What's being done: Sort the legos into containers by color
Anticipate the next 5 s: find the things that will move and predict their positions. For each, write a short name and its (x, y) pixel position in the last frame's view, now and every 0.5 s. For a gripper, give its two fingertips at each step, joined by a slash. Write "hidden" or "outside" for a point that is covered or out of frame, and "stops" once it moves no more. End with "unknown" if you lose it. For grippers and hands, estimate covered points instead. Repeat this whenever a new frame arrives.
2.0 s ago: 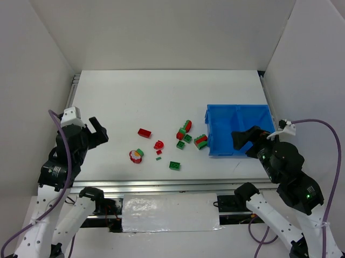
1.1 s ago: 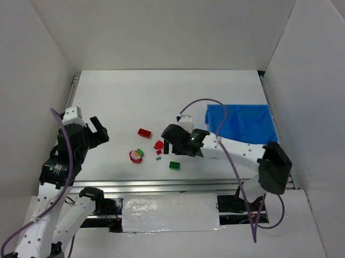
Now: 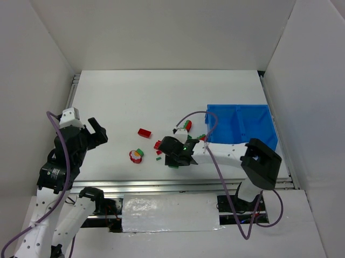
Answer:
green rectangular brick: (174, 164) hidden (227, 126) hidden (224, 125) (224, 125) (224, 125) (224, 125) hidden hidden hidden
green square brick: hidden (181, 145) (181, 145) (181, 145) (181, 145) hidden hidden hidden (214, 131) stops
robot's right gripper: (169, 161)/(179, 161) (212, 112)/(222, 117) (217, 111)/(234, 118) (180, 125)/(198, 127) (174, 139)/(188, 141) (177, 144)/(184, 145) (177, 139)/(184, 140) (221, 113)/(231, 118) (199, 117)/(212, 120) (182, 136)/(195, 130) (182, 143)/(193, 136)

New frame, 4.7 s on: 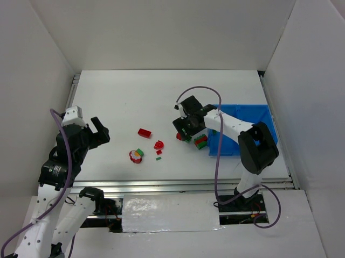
green square brick: (188, 139) (187, 139) hidden hidden (229, 132) (224, 133) hidden hidden hidden hidden (224, 132)
red square brick: (180, 136) (180, 136) (180, 136) (180, 136) (180, 136) (176, 136) (166, 137) (156, 137) (152, 138) stops
robot's right gripper: (182, 140)/(194, 133) (184, 141)/(190, 137) (183, 140)/(187, 137) (225, 104)/(232, 106) (211, 107)/(229, 112) (176, 129)/(187, 126) (175, 132)/(182, 130) (179, 131)/(179, 131) (178, 133)/(178, 133) (185, 123)/(185, 123) (227, 107)/(237, 111)

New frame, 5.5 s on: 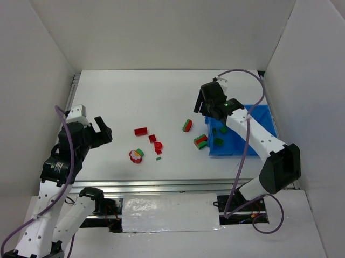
red curved brick: (188, 126) (188, 126) (188, 126) hidden hidden hidden hidden (152, 141) (154, 147) (155, 150) (158, 150)
long green plate: (185, 125) (185, 125) (175, 129) (153, 136) (146, 141) hidden hidden (148, 144) (151, 149) (151, 152) (151, 152)
robot's left gripper: (90, 134)/(110, 129) (91, 134)/(110, 129) (92, 134)/(111, 129) (113, 131)/(128, 126) (135, 141)/(142, 135) (139, 139)/(144, 136) (142, 135)/(145, 133) (145, 138)/(147, 140) (150, 144)/(149, 148) stops
robot's right gripper: (198, 109)/(212, 113) (184, 121)/(196, 124) (184, 127)/(191, 128) (150, 142)/(157, 138) (146, 145)/(152, 139) (143, 145)/(149, 139) (140, 140)/(147, 135) (161, 155)/(168, 142) (156, 155)/(159, 144) (154, 153)/(154, 145) (154, 150)/(154, 147)

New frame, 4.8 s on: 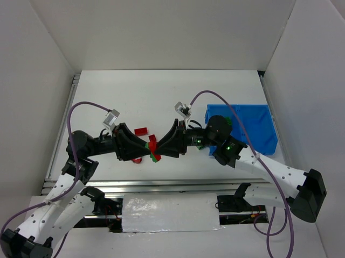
red curved brick: (154, 151) (164, 148) (235, 108) (253, 123) (256, 133) (257, 136) stops
long green plate: (151, 153) (151, 152) (148, 146) (157, 135) (191, 116) (225, 115) (223, 137) hidden hidden (225, 137) hidden
robot's left gripper: (151, 146)/(150, 150) (150, 146)/(150, 150) (146, 140)/(149, 144) (149, 132)/(153, 134) (181, 110)/(185, 112) (222, 105)/(228, 108) (198, 101)/(213, 105) (93, 114)/(112, 105) (77, 139)/(98, 130) (83, 138)/(103, 131) (85, 137)/(106, 131)
robot's right gripper: (154, 151)/(154, 146) (164, 148)/(165, 143) (230, 105)/(235, 108) (259, 118)/(263, 124) (257, 110)/(266, 125) (260, 102)/(271, 118) (237, 106)/(250, 118) (169, 130)/(187, 128) (142, 136)/(159, 133) (148, 142)/(158, 139) (152, 136)/(159, 134)

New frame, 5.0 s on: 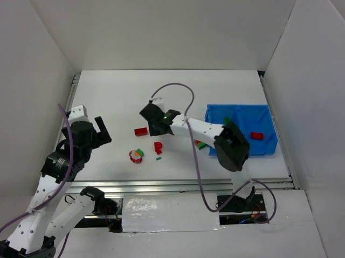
red square brick: hidden hidden (253, 128) hidden (244, 119) (244, 119) (244, 119) (244, 119) hidden (244, 119) hidden
red arch piece: (158, 146) (158, 146) (158, 146) (158, 146) (158, 146) (158, 146) hidden (157, 144) hidden (255, 125) (253, 124)
robot's right gripper: (155, 131)/(161, 130) (229, 112)/(236, 116) (255, 117)/(262, 126) (237, 106)/(251, 119) (160, 127)/(178, 127) (151, 148)/(168, 144) (151, 149)/(163, 146) (153, 146)/(161, 144) (217, 102)/(224, 106) (255, 110)/(265, 123) (190, 110)/(207, 115)

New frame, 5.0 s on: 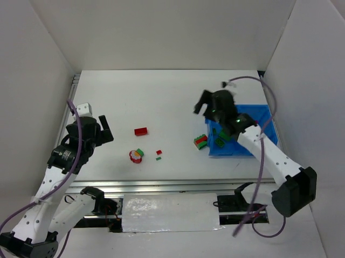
robot's right gripper: (198, 107)/(215, 113) (149, 155)/(162, 149) (152, 153)/(162, 148) (155, 152)/(162, 149) (156, 152)/(160, 150) (167, 138)/(171, 137) (258, 111)/(261, 115) (250, 109)/(260, 122) (162, 140)/(178, 137) (156, 163)/(169, 157) (154, 161)/(162, 157)

